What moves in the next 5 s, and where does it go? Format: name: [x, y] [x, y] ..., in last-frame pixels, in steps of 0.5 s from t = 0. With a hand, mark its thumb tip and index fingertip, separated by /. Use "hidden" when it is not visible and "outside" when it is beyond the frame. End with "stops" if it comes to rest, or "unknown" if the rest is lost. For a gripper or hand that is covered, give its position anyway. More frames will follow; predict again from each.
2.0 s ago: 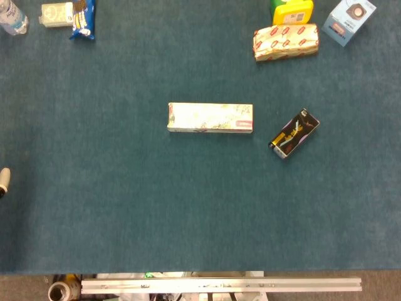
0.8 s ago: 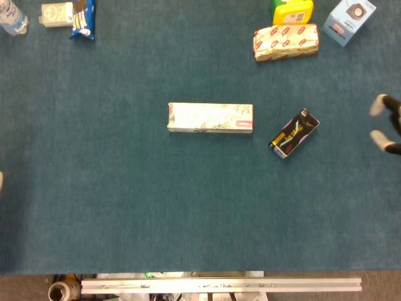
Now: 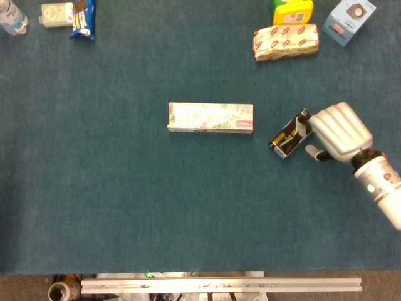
pale blue sticky label: [292, 134] [292, 134] [292, 134] [291, 134] [278, 125] [248, 116] [222, 112] [212, 112] [213, 113] [218, 115] [221, 115]
right robot hand: [307, 147]/[303, 135] [294, 146]/[289, 135] [286, 146]/[281, 137] [284, 142]/[282, 139] [272, 131]/[271, 129] [243, 121]/[242, 118] [216, 116]/[216, 114] [207, 117]/[207, 114] [208, 119]/[208, 116] [211, 120]/[212, 117] [215, 120]/[216, 117]

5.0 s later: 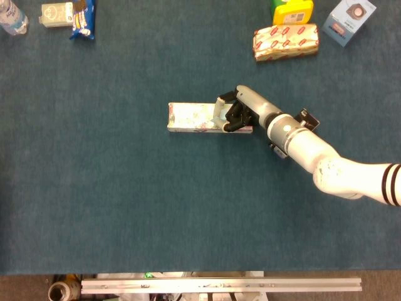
left robot hand: outside outside outside outside outside outside [44, 134]/[60, 83] [89, 128]/[116, 87] [136, 123]/[170, 91] [171, 125]/[209, 99] [187, 128]/[223, 104]
right robot hand: [215, 120]/[216, 117] [217, 120]/[218, 117] [219, 118]/[214, 113] [218, 116]/[213, 104] [221, 109]/[218, 90] [284, 80]/[280, 56] [366, 88]/[361, 64] [392, 95]/[387, 73] [397, 94]/[393, 73] [399, 94]/[396, 73] outside

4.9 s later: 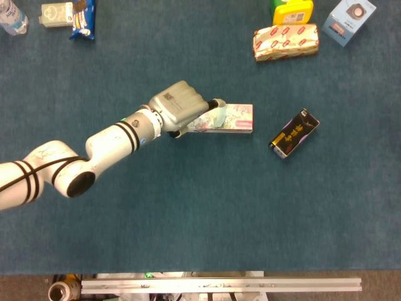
left robot hand: [187, 128]/[224, 104] [189, 127]/[222, 105] [190, 127]/[225, 105] [195, 130]/[228, 109] [196, 129]/[229, 109] [195, 128]/[229, 107] [194, 129]/[227, 107] [194, 132]/[228, 111] [191, 133]/[225, 111] [191, 133]/[224, 112] [185, 130]/[219, 106]

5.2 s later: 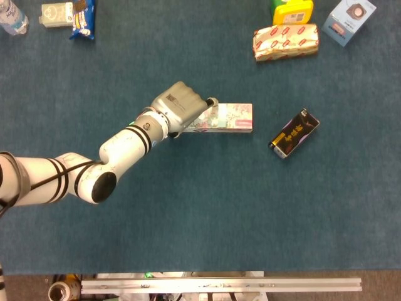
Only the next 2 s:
left robot hand: [183, 129]/[216, 104] [187, 130]/[220, 107] [186, 130]/[219, 107] [176, 116]/[210, 85] [113, 88]/[134, 41]

